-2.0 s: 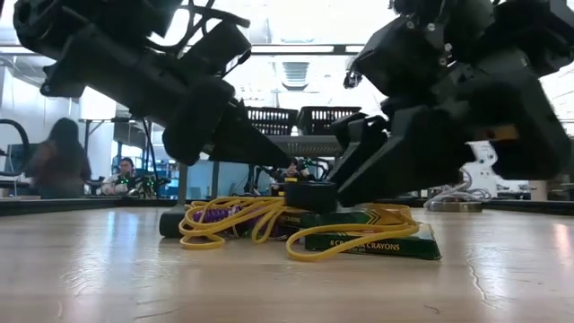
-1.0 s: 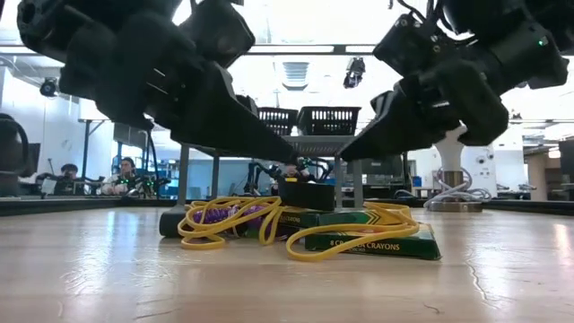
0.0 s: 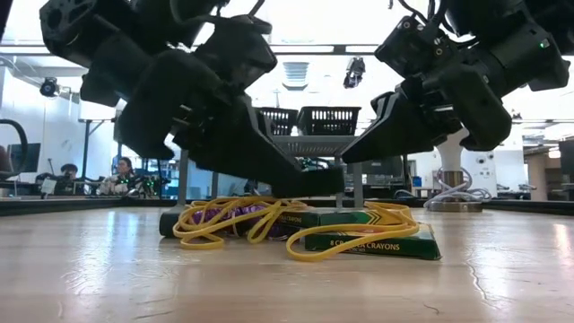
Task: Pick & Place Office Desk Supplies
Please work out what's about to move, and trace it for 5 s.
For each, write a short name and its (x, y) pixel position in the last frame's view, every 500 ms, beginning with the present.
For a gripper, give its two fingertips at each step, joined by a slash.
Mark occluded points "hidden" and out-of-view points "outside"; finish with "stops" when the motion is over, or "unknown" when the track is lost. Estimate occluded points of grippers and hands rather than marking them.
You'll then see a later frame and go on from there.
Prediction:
black rolled strap: (318, 183) (278, 146) (238, 110) (220, 96) (231, 109) hidden hidden hidden hidden hidden hidden
robot's left gripper: (308, 185)/(306, 185) (245, 71)/(246, 71) (211, 54)/(212, 54) (224, 103)/(226, 101) (219, 96)/(226, 89) (231, 44)/(234, 34) (233, 7)/outside (262, 49)/(260, 44) (267, 100)/(264, 99) (235, 166)/(227, 164) (252, 145)/(244, 138)
robot's right gripper: (345, 160)/(345, 160) (342, 157)/(342, 157) (344, 160)/(344, 160) (345, 161)/(345, 160) (345, 161)/(345, 161) (345, 161)/(345, 161) (345, 161)/(345, 161) (345, 162)/(345, 162) (349, 166)/(349, 166) (354, 168)/(353, 168) (388, 184)/(375, 193)

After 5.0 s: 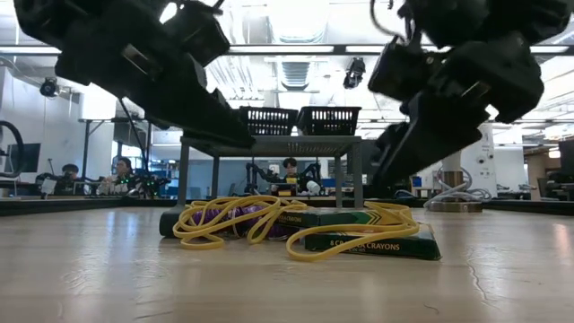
yellow and green crayon box: (343, 219) (343, 219) (343, 219) (343, 219) (349, 219) (358, 218) (359, 218) (361, 217) (361, 217) (361, 217) (362, 212)
purple coil keychain: (216, 218) (216, 218) (216, 218) (216, 218) (210, 219) (201, 220) stops
purple coil keychain: (257, 220) (257, 220) (257, 220) (257, 220) hidden hidden hidden hidden (294, 218) stops
robot's left gripper: (252, 145)/(244, 138) (263, 184)/(262, 184) (278, 163)/(278, 163) (290, 191)/(289, 191) (296, 222)/(296, 222) (291, 240)/(291, 240) (269, 233)/(269, 233) (277, 168)/(277, 168) (286, 143)/(286, 143) (301, 171)/(301, 171) (306, 201)/(306, 201)
robot's right gripper: (388, 184)/(375, 193) (386, 175)/(372, 196) (380, 170)/(366, 194) (368, 167)/(356, 187) (402, 202)/(383, 212) (377, 190)/(358, 187) (379, 154)/(374, 155) (378, 182)/(372, 179) (382, 174)/(368, 176) (402, 184)/(374, 184) (432, 209)/(402, 198)

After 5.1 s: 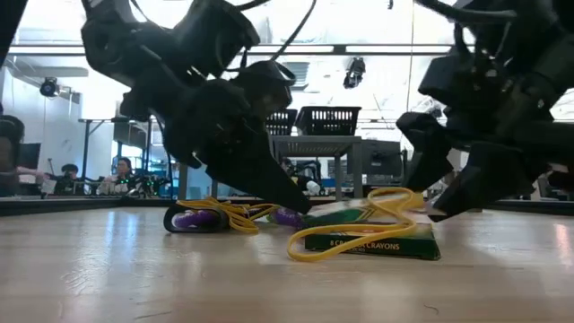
yellow and green crayon box: (362, 211) (359, 201) (355, 191) (354, 194) (347, 194) (347, 179) (348, 100) (339, 82) (332, 107) (330, 112) (330, 112)
large yellow rubber band: (357, 226) (357, 223) (357, 220) (354, 223) (352, 232) (351, 238) stops
robot's left gripper: (307, 211)/(307, 211) (306, 213)/(306, 213) (306, 213)/(306, 213) (309, 211)/(309, 211) (319, 175)/(318, 174) (325, 124)/(323, 118) (284, 54)/(290, 68) (274, 56)/(281, 64) (272, 63)/(278, 71) stops
robot's right gripper: (432, 217)/(403, 201) (412, 192)/(390, 171) (404, 173)/(379, 149) (414, 185)/(381, 157) (393, 176)/(384, 168) (370, 139)/(368, 137) (371, 63)/(371, 63) (356, 60)/(357, 61) (332, 87)/(334, 88) (323, 82)/(331, 90) (321, 88)/(329, 96)

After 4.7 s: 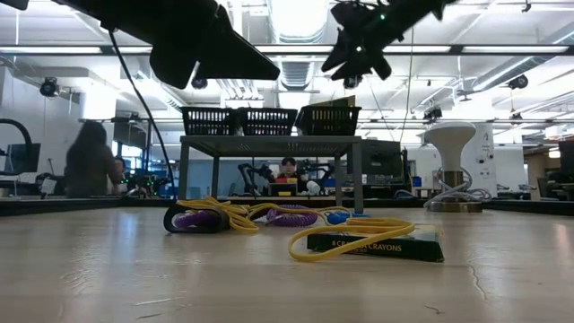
yellow and green crayon box: (330, 112) (330, 112) (330, 112) (329, 106) (328, 89) (331, 83) (331, 94) (331, 100) (330, 107) (329, 115) (328, 118)
robot's left gripper: (272, 64)/(278, 73) (272, 67)/(278, 75) (270, 73)/(276, 81) stops
robot's right gripper: (322, 72)/(330, 80) (317, 100)/(327, 103) (320, 108)/(328, 112) (323, 107)/(324, 108) (321, 83)/(322, 84) (330, 77)/(331, 79) (332, 91)/(333, 93) (331, 95)/(332, 97) (329, 99)/(329, 101) (327, 107)/(329, 111) (326, 94)/(333, 106)

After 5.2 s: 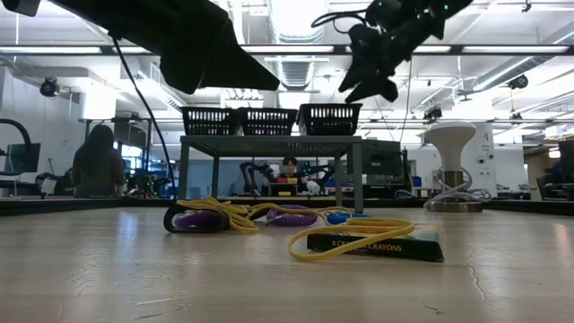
blue coil keychain: (348, 219) (348, 219) (348, 219) (348, 219) (355, 217) (366, 188) (369, 118) (354, 123) (336, 133) (334, 140) (312, 173)
robot's left gripper: (270, 76)/(278, 83) (270, 78)/(277, 85) (288, 131)/(295, 127) (284, 179)/(292, 178) (285, 180)/(292, 179) (299, 163)/(305, 161) (317, 112)/(326, 110) (338, 93)/(349, 76) (339, 113)/(347, 104) (342, 111)/(342, 111) (324, 110)/(324, 110)
robot's right gripper: (339, 91)/(344, 101) (331, 57)/(332, 64) (370, 110)/(365, 116) (350, 203)/(354, 206) (346, 225)/(347, 224) (358, 155)/(358, 155) (368, 103)/(368, 104) (354, 106)/(354, 106) (330, 112)/(331, 112) (331, 117)/(331, 117) (325, 109)/(325, 109)

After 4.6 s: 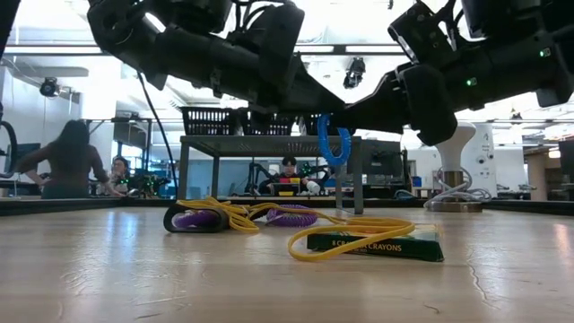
blue coil keychain: (335, 141) (306, 180) (278, 220) (267, 236) (267, 236) (257, 232) (263, 143) (271, 77) (265, 108) hidden hidden
robot's left gripper: (341, 112)/(341, 112) (317, 115)/(317, 115) (293, 107)/(293, 107) (239, 141)/(237, 139) (265, 214)/(255, 214) (245, 252)/(243, 253) (256, 116)/(256, 116) (279, 73)/(279, 73) (262, 105)/(270, 99) (277, 64)/(282, 57) (231, 94)/(227, 85)
robot's right gripper: (331, 117)/(331, 117) (322, 103)/(322, 103) (315, 106)/(315, 102) (329, 129)/(325, 125) (343, 144)/(338, 141) (341, 142)/(337, 140) (346, 150)/(342, 147) (348, 145)/(346, 143) (351, 147)/(348, 145) (358, 156)/(355, 154) (365, 168)/(359, 169)

